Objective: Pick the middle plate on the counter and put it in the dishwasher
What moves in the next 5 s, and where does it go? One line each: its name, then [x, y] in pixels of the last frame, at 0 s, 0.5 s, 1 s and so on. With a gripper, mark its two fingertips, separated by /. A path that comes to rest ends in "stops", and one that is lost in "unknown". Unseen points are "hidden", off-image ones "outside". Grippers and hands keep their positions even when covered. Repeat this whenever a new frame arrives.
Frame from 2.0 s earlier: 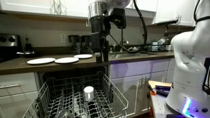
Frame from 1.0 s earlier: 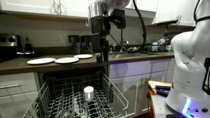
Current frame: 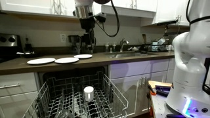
gripper: [93, 43]/[91, 50] [83, 47]/[82, 55] [79, 48]/[78, 56] [79, 48]/[78, 57] [73, 50]/[72, 60] [72, 51]/[71, 60] [72, 52]/[71, 61] [72, 53]/[71, 62] [71, 54]/[70, 61] [66, 54]/[66, 64] [66, 56]/[67, 65]

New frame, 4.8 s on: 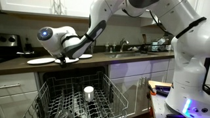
white plate: [67, 60] [67, 60] [67, 60] [67, 60] [67, 60] [67, 60] [66, 59] [65, 58] [65, 58] [64, 56] [63, 54]
gripper: [65, 56]/[65, 65] [67, 55]/[68, 65] [68, 58]/[68, 64] [68, 58]/[68, 65] [68, 60]/[68, 65] [68, 62]/[68, 66] [66, 61]/[66, 62] [66, 60]/[66, 60] [66, 59]/[66, 60] [65, 58]/[65, 59] [64, 55]/[64, 56]

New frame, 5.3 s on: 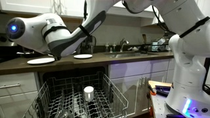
white plate: [63, 53] [61, 51] [60, 53] [60, 55] [59, 58] [58, 61] [58, 63] [60, 64] [60, 65] [61, 65] [61, 70]
gripper: [62, 53]/[62, 54] [59, 51]/[59, 52] [58, 52]/[59, 53] [57, 54]/[57, 55] [57, 57]/[57, 58] [54, 59]/[53, 60] [56, 61]/[55, 62] [59, 61]/[59, 62] [60, 62]/[59, 63] [60, 62]/[59, 64] [60, 67]/[60, 68]

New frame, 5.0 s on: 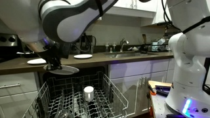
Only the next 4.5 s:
white plate: [61, 70] [62, 76] [62, 79] [61, 80] [61, 82] [63, 86] [64, 90] [65, 92] [66, 93] [59, 102]
gripper: [60, 67]/[60, 68] [61, 72]/[61, 73] [63, 75]/[63, 76] [62, 76]/[62, 76] [63, 76]/[62, 77] [64, 80]/[64, 81] [65, 84]/[65, 84] [69, 85]/[69, 85] stops

